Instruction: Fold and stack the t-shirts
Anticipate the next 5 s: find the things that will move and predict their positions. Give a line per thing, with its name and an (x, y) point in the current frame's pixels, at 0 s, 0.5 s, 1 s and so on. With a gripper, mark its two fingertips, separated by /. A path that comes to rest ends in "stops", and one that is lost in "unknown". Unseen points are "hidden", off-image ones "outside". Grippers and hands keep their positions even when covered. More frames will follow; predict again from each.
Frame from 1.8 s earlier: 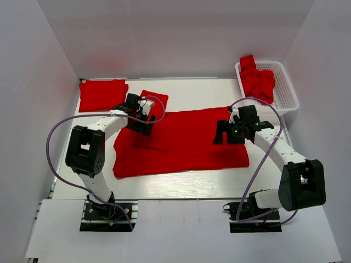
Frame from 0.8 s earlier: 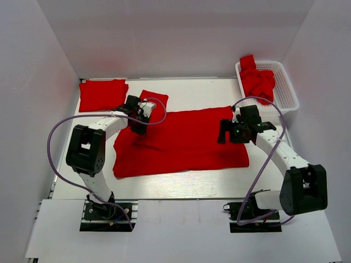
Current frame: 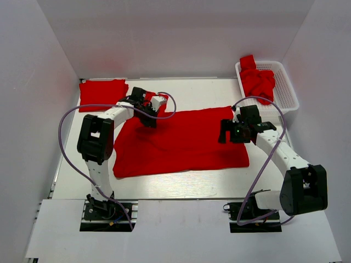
robot's left gripper: (156, 127)/(156, 127) (159, 121)/(159, 121) (151, 104)/(161, 112) (136, 90)/(150, 90) (136, 92)/(149, 90) (138, 91)/(150, 92) (146, 92)/(146, 92) (145, 95)/(145, 95) (144, 96)/(144, 96) stops
robot's right gripper: (219, 141)/(234, 141) (220, 140)/(235, 140) (220, 138)/(236, 138) (217, 108)/(234, 108) (216, 107)/(232, 108) (214, 109)/(230, 111) (216, 109)/(232, 111) (213, 100)/(228, 104) (217, 102)/(232, 106) (222, 107)/(232, 110) (227, 108)/(227, 108)

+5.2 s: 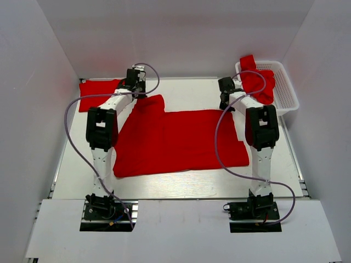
red t-shirt: (178, 139) (178, 141) (179, 143) (180, 146) (181, 149) (180, 151) (180, 151) (180, 151) (181, 147) (183, 137) (183, 134)
robot's left gripper: (144, 95)/(144, 95) (140, 105)/(140, 105) (136, 121)/(136, 121) (133, 132)/(133, 132) (131, 145)/(131, 145) (132, 159)/(132, 159) (123, 165)/(139, 157) (128, 153)/(144, 146) (136, 144)/(151, 138) (159, 97)/(171, 92) (183, 91)/(193, 86)
robot's right gripper: (228, 110)/(228, 110) (231, 113)/(231, 113) (229, 110)/(229, 110) (230, 108)/(230, 108) (233, 114)/(233, 114) (234, 129)/(234, 129) (231, 134)/(247, 138) (219, 132)/(235, 134) (219, 140)/(234, 144) (200, 156)/(212, 154) (178, 183)/(183, 175)

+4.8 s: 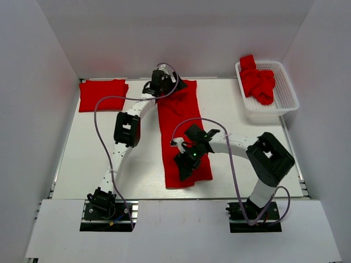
red t-shirt: (183, 134) (183, 133) (184, 133) (184, 133) (184, 133) (184, 133) (184, 130) (184, 126) (184, 121) (184, 116) (184, 114)
robot's left gripper: (177, 91)/(187, 87) (183, 89)/(194, 85) (174, 47)/(189, 44) (151, 132)/(167, 130) (144, 178)/(162, 177) (154, 184)/(167, 185) (165, 185)/(165, 185) (168, 171)/(168, 171) (166, 151)/(166, 151) (167, 130)/(167, 130) (166, 120)/(166, 120)
robot's right gripper: (181, 180)/(186, 173) (176, 180)/(182, 170) (177, 161)/(188, 151) (197, 168)/(212, 164) (199, 173)/(215, 171) (201, 179)/(213, 178) (204, 180)/(204, 180) (204, 174)/(204, 174) (206, 155)/(206, 155) (204, 131)/(204, 131) (204, 120)/(204, 120)

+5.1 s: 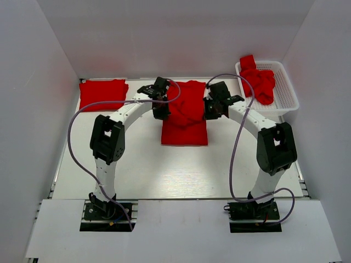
red t-shirt: (184, 113) (184, 113) (184, 112) (184, 111) (184, 111) (184, 111) (185, 112) (185, 116) (186, 122) (185, 125) (184, 122)
robot's left gripper: (166, 120)/(166, 120) (166, 118)/(166, 118) (167, 117)/(167, 117) (158, 99)/(172, 94) (150, 110)/(165, 106) (153, 136)/(168, 135) (160, 140)/(169, 140) (166, 141)/(166, 141) (165, 148)/(165, 148) (165, 138)/(165, 138) (163, 115)/(163, 115)
robot's right gripper: (203, 119)/(203, 119) (203, 117)/(203, 117) (201, 115)/(201, 115) (192, 93)/(205, 96) (200, 113)/(214, 115) (201, 133)/(214, 134) (199, 136)/(209, 137) (204, 141)/(204, 141) (210, 148)/(210, 148) (213, 141)/(213, 141) (210, 116)/(210, 116)

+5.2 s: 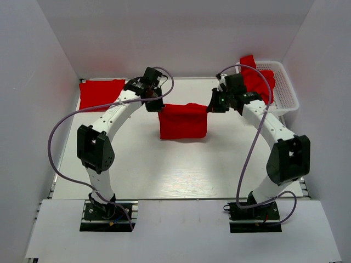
red t-shirt: (183, 121) (182, 116) (181, 114) (181, 114) (181, 114) (182, 113) (181, 113) (172, 110) (155, 97) (136, 86) (122, 83)
robot's left gripper: (161, 111)/(161, 111) (161, 104)/(161, 104) (161, 102)/(161, 102) (150, 98)/(164, 93) (154, 111)/(169, 109) (159, 115)/(170, 115) (168, 111)/(168, 111) (161, 106)/(161, 106) (149, 86)/(149, 86) (134, 76)/(135, 76) (119, 74)/(119, 74)
robot's right gripper: (208, 110)/(208, 110) (206, 102)/(206, 102) (204, 98)/(204, 98) (194, 91)/(206, 92) (199, 98)/(211, 99) (204, 108)/(217, 108) (219, 112)/(236, 114) (227, 116)/(245, 118) (229, 115)/(247, 117) (227, 114)/(244, 117) (223, 112)/(239, 114)

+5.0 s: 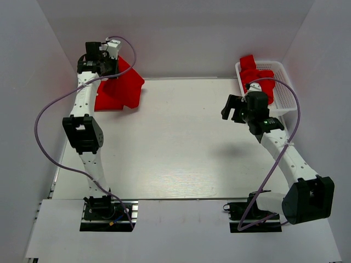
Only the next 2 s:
red t-shirt: (122, 83) (112, 83) (104, 87) (104, 94) (104, 95)
robot's left gripper: (119, 74)/(119, 74) (107, 73)/(107, 73) (97, 76)/(98, 76) (75, 84)/(92, 84) (78, 83)/(94, 81)
robot's right gripper: (223, 112)/(239, 114) (218, 109)/(234, 112) (217, 107)/(233, 109) stops

